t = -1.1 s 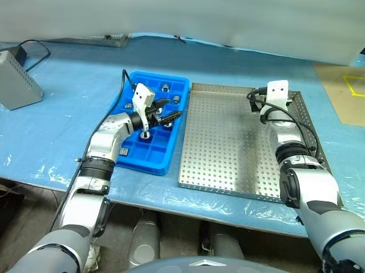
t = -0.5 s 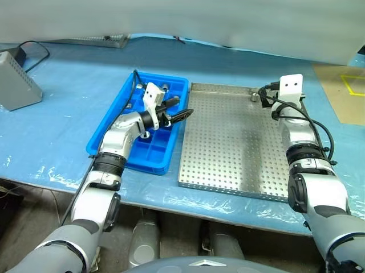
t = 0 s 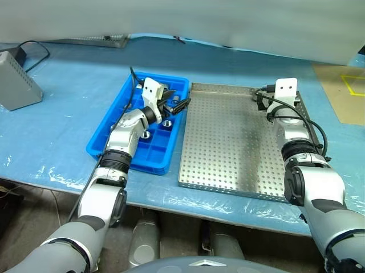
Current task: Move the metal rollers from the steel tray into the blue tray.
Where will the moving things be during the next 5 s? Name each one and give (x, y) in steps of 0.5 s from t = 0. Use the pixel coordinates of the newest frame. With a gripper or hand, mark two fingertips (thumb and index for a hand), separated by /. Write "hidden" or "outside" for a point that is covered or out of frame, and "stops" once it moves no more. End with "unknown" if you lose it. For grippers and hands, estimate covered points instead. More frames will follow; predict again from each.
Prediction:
metal roller: (255, 97) hidden hidden (258, 98) hidden hidden hidden hidden (262, 98) (257, 105) (240, 139)
left gripper: (176, 90)/(191, 100) (172, 88)/(187, 96) (171, 87)/(187, 95) (174, 88)/(189, 96) (174, 87)/(189, 96) (175, 87)/(190, 95) (177, 87)/(192, 96) (181, 91)/(195, 99) (185, 95)/(199, 104) stops
right gripper: (258, 96)/(275, 94) (251, 94)/(267, 92) (250, 94)/(265, 92) (248, 97)/(265, 92) (250, 93)/(267, 91) (250, 94)/(267, 92) (250, 92)/(269, 92) (249, 97)/(269, 97) (246, 105)/(268, 106) stops
human hand: outside outside outside outside outside (327, 204)/(324, 196) (327, 206)/(323, 195) (328, 200)/(324, 188) (316, 174)/(312, 162) (259, 112)/(257, 100) (294, 152)/(291, 140)

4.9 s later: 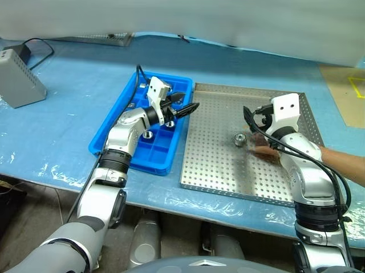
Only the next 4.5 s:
metal roller: (240, 139) (241, 140) (241, 140) (243, 140) (240, 136) (202, 122) (175, 134) (176, 150) (174, 156) (161, 159)
left gripper: (185, 94)/(200, 104) (186, 95)/(200, 104) (186, 95)/(200, 106) (186, 95)/(200, 105) (179, 98)/(191, 109) (153, 94)/(163, 107) (145, 105)/(156, 119) (144, 109)/(156, 122) (158, 105)/(170, 118) (189, 99)/(200, 111)
right gripper: (244, 106)/(266, 106) (237, 118)/(258, 117) (229, 133)/(249, 130) (233, 140)/(247, 135) (231, 137)/(245, 132) (194, 127)/(204, 117) (168, 140)/(176, 129) (163, 148)/(170, 136) (183, 139)/(192, 128) (226, 114)/(244, 108)

